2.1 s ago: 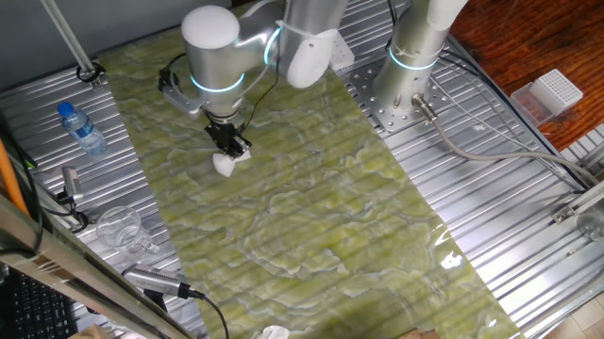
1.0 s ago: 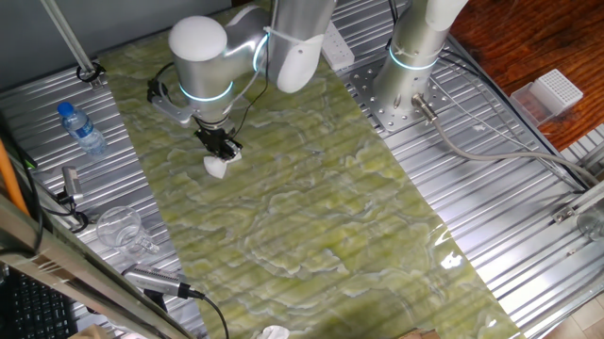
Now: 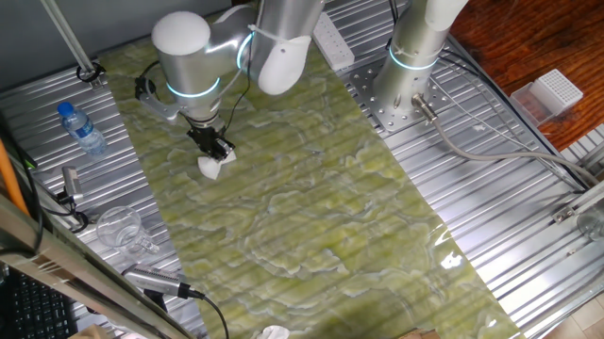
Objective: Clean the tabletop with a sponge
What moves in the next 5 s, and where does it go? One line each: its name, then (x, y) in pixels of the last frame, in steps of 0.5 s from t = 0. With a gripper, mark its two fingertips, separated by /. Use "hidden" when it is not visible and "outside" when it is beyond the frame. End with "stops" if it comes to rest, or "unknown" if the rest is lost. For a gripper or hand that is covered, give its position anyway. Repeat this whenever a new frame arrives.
white sponge: (215, 163) (216, 169) (216, 176) (221, 185) (229, 193) (240, 200) (249, 195) (259, 189) (268, 182) (271, 179) (270, 176)
gripper: (217, 161)/(215, 160) (215, 167)/(213, 166) (218, 173)/(216, 172) (222, 182)/(220, 181) (231, 191)/(229, 190) (241, 198)/(239, 196) (251, 194)/(249, 193) (261, 186)/(260, 185) (268, 183)/(267, 181) (272, 179)/(270, 177) (271, 175)/(270, 174)

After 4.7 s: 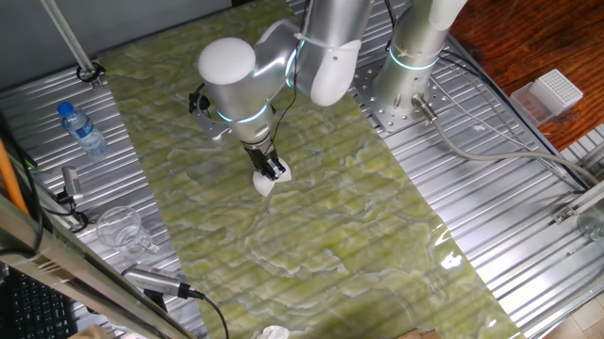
white sponge: (270, 178) (270, 175) (270, 175) (269, 175) (269, 175) (271, 172) (272, 170) (275, 167) (279, 164) (284, 160) (287, 157)
gripper: (272, 178)/(270, 176) (271, 174)/(269, 173) (270, 175)/(269, 174) (270, 175)/(269, 174) (270, 175)/(269, 173) (270, 175)/(268, 173) (272, 170)/(271, 168) (275, 167)/(274, 165) (280, 163)/(279, 162) (286, 159)/(285, 158) (289, 155)/(288, 153)

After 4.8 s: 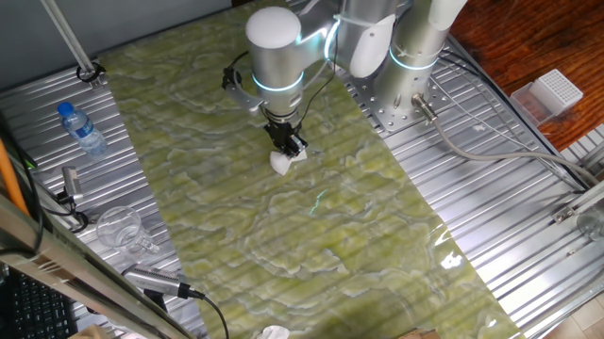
white sponge: (287, 158) (288, 154) (289, 151) (288, 148) (287, 146) (284, 142) (281, 137) (282, 137) (281, 138) stops
gripper: (289, 157)/(287, 156) (291, 150)/(289, 149) (290, 149)/(289, 147) (289, 147)/(287, 146) (289, 143)/(287, 142) (284, 139)/(283, 138) (283, 135)/(281, 134) (283, 135)/(281, 134) (283, 138)/(281, 137) stops

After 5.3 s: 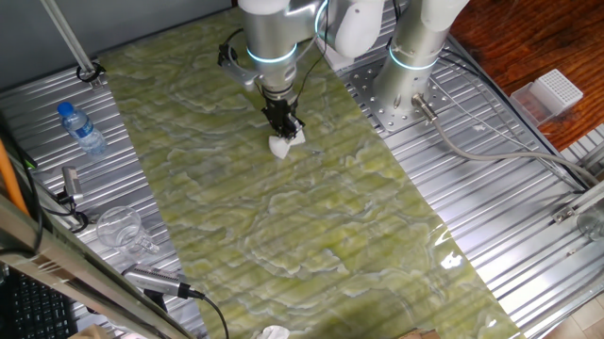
white sponge: (286, 142) (286, 147) (286, 155) (288, 160) (288, 160) (287, 155) (286, 145) (285, 140) (284, 140) (282, 143) (282, 149)
gripper: (287, 142)/(285, 140) (287, 146)/(285, 145) (287, 154)/(286, 153) (290, 162)/(288, 161) (290, 166)/(289, 165) (288, 155)/(287, 153) (287, 144)/(285, 143) (286, 137)/(284, 136) (285, 137)/(283, 136) (284, 143)/(282, 142) (282, 147)/(280, 146)

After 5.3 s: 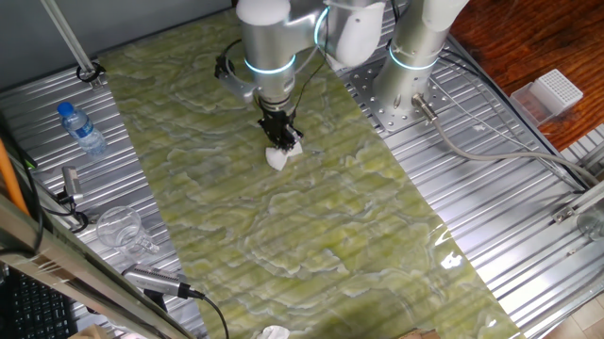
white sponge: (282, 153) (284, 166) (288, 176) (293, 186) (296, 191) (300, 194) (298, 196) (285, 186) (271, 179) (261, 179) (255, 178)
gripper: (283, 152)/(282, 151) (286, 164)/(284, 163) (290, 174)/(289, 172) (294, 185)/(292, 184) (299, 192)/(298, 190) (302, 193)/(300, 192) (298, 193)/(296, 192) (286, 184)/(284, 183) (273, 175)/(271, 173) (261, 178)/(259, 176) (256, 176)/(255, 175)

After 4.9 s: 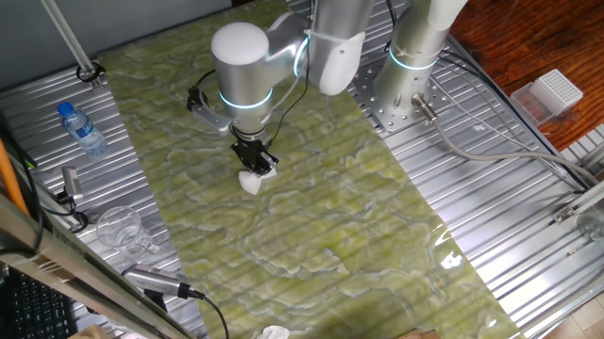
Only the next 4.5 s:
white sponge: (256, 178) (253, 176) (251, 174) (250, 175) (250, 172) (247, 173) (245, 174) (241, 176) (233, 179) (225, 183)
gripper: (257, 176)/(256, 174) (255, 174)/(253, 173) (252, 172)/(250, 171) (251, 173)/(249, 172) (252, 170)/(250, 169) (252, 171)/(250, 169) (252, 171)/(250, 169) (242, 174)/(240, 173) (233, 178)/(231, 177) (225, 182)/(224, 180)

